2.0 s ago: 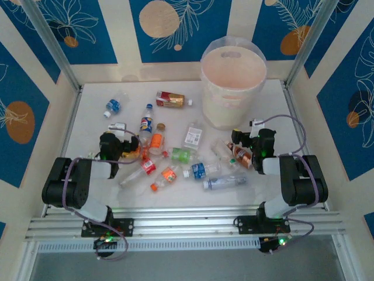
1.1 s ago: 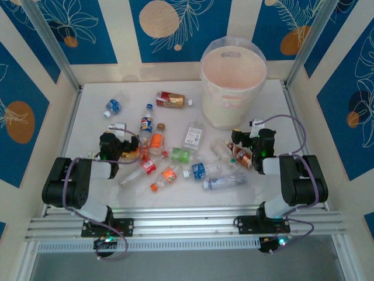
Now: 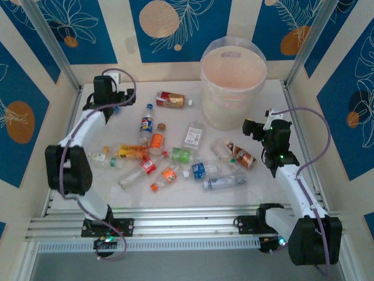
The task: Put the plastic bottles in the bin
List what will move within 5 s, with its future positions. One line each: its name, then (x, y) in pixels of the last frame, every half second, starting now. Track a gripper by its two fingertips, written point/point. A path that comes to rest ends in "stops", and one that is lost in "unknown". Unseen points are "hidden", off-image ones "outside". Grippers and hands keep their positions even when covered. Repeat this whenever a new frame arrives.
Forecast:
clear water bottle with blue label and white cap: (116, 104) (116, 104) (116, 104) (117, 105) (116, 105) (136, 97) (161, 87) (184, 79) (199, 81) (203, 83) hidden
robot's left gripper: (110, 93)/(130, 93) (107, 99)/(126, 99) (106, 103)/(124, 103) (111, 106)/(123, 105) (111, 106)/(123, 105) (113, 92)/(127, 92) (145, 81)/(159, 84) (186, 80)/(198, 88) (201, 82)/(211, 92) (204, 83)/(214, 94) (166, 80)/(188, 93)
robot's right gripper: (249, 120)/(271, 123) (252, 123)/(274, 128) (251, 124)/(273, 128) (249, 122)/(272, 125) (247, 121)/(270, 124) (249, 112)/(273, 115) (248, 107)/(270, 110) (226, 81)/(241, 83) (205, 75)/(218, 76) (201, 74)/(210, 74) (218, 50)/(232, 49)

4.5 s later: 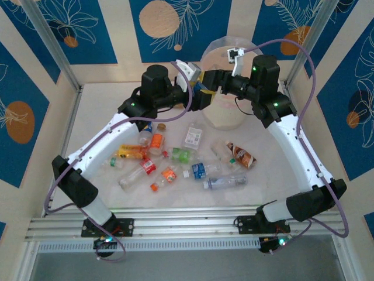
clear bottle with green neck band: (102, 159) (102, 159) (102, 159) (102, 159) (102, 159) (102, 159) (102, 159) (102, 159) (102, 159) (100, 156) (96, 150)
robot's left gripper: (204, 83)/(214, 94) (167, 80)/(189, 93) (117, 94)/(143, 94) (112, 107)/(137, 105) (109, 110)/(134, 107) (107, 115)/(131, 112) (91, 139)/(113, 128) (92, 166)/(107, 149) (92, 165)/(103, 148) (95, 165)/(103, 152) (95, 163)/(100, 153)
robot's right gripper: (201, 74)/(210, 74) (218, 51)/(232, 50) (212, 47)/(227, 44) (205, 58)/(219, 54) (224, 71)/(238, 71) (222, 68)/(242, 69) (218, 69)/(241, 68) (211, 67)/(236, 65) (214, 69)/(240, 67) (211, 74)/(237, 70) (207, 77)/(233, 73)

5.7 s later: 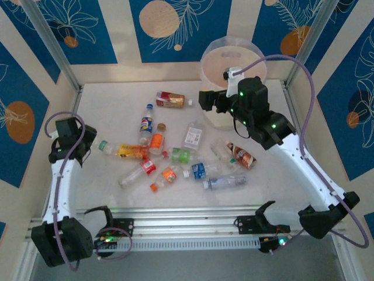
clear bottle with green neck band: (91, 141) (122, 116) (142, 102) (153, 100) (157, 96) (194, 71) (231, 46) (234, 50) (236, 55) hidden hidden
robot's left gripper: (86, 142)/(91, 132) (118, 111)/(124, 103) (142, 99)/(149, 92) (147, 100)/(154, 93) (138, 101)/(153, 89) (114, 101)/(133, 91) (120, 108)/(140, 99) (119, 111)/(140, 102) (118, 117)/(139, 109) (110, 128)/(131, 118) (111, 154)/(125, 138)
robot's right gripper: (203, 92)/(227, 87) (173, 124)/(191, 116) (152, 126)/(168, 118) (153, 120)/(161, 116) (158, 115)/(164, 112) (199, 85)/(208, 84) (224, 70)/(234, 71) (224, 73)/(233, 73) (225, 76)/(238, 76) (222, 69)/(240, 70) (213, 67)/(238, 66)

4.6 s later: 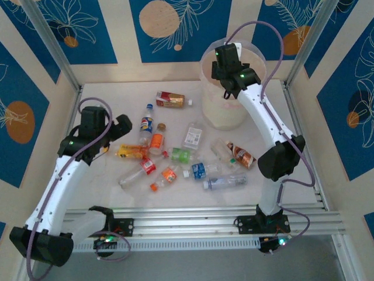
yellow-orange juice bottle: (127, 151) (127, 151) (127, 151) (127, 151) (127, 151) (122, 140) (120, 122) (145, 109) (162, 107) (171, 107) (174, 111)
robot's left gripper: (106, 134)/(126, 122) (113, 155)/(126, 138) (116, 155)/(127, 138) (120, 158)/(128, 142) (121, 158)/(128, 146) (117, 146)/(123, 136) (109, 122)/(117, 114) (142, 102)/(153, 103) (167, 101)/(176, 109) (171, 100)/(179, 108) (177, 103)/(182, 113)
robot's right gripper: (220, 67)/(241, 68) (211, 67)/(236, 65) (205, 73)/(231, 70) (203, 74)/(229, 71) (203, 76)/(229, 73) (204, 75)/(231, 72) (202, 77)/(228, 73) (185, 83)/(206, 78) (168, 84)/(179, 80) (167, 83)/(176, 80) (172, 82)/(182, 77)

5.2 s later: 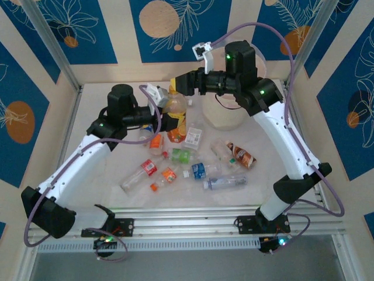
robot's left gripper: (180, 107)/(184, 117) (180, 108)/(184, 118) (181, 108)/(184, 117) (185, 109)/(187, 119) (186, 111)/(187, 120) (183, 105)/(187, 126) (146, 97)/(166, 111) (132, 107)/(155, 115) (126, 117)/(149, 124) (123, 126)/(147, 131) (126, 122)/(147, 123)
robot's right gripper: (171, 82)/(181, 78) (167, 87)/(176, 83) (167, 88)/(177, 83) (177, 94)/(183, 86) (174, 96)/(180, 87) (174, 91)/(177, 88) (196, 45)/(203, 42) (205, 28)/(212, 25) (210, 51)/(216, 50) (210, 59)/(226, 56) (201, 59)/(223, 54)

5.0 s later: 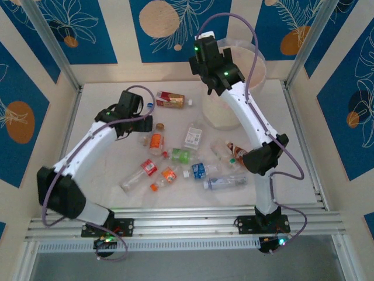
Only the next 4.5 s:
Pepsi bottle with blue cap: (147, 124) (147, 124) (146, 124) (144, 121) (142, 111) (140, 102) (155, 98) (165, 97) (168, 97) (173, 95)
robot's left gripper: (126, 122)/(147, 123) (130, 118)/(148, 117) (138, 122)/(154, 120) (134, 128)/(148, 125) (132, 128)/(142, 126) (131, 110)/(142, 108) (152, 102)/(164, 103) (162, 98)/(172, 104) (165, 100)/(175, 106) (159, 97)/(178, 107)
robot's right gripper: (200, 59)/(223, 53) (199, 51)/(225, 44) (197, 61)/(221, 54) (193, 66)/(217, 58) (190, 68)/(214, 61) (194, 71)/(219, 66) (187, 70)/(210, 68) (175, 73)/(188, 72) (171, 73)/(177, 72) (176, 69)/(181, 68)

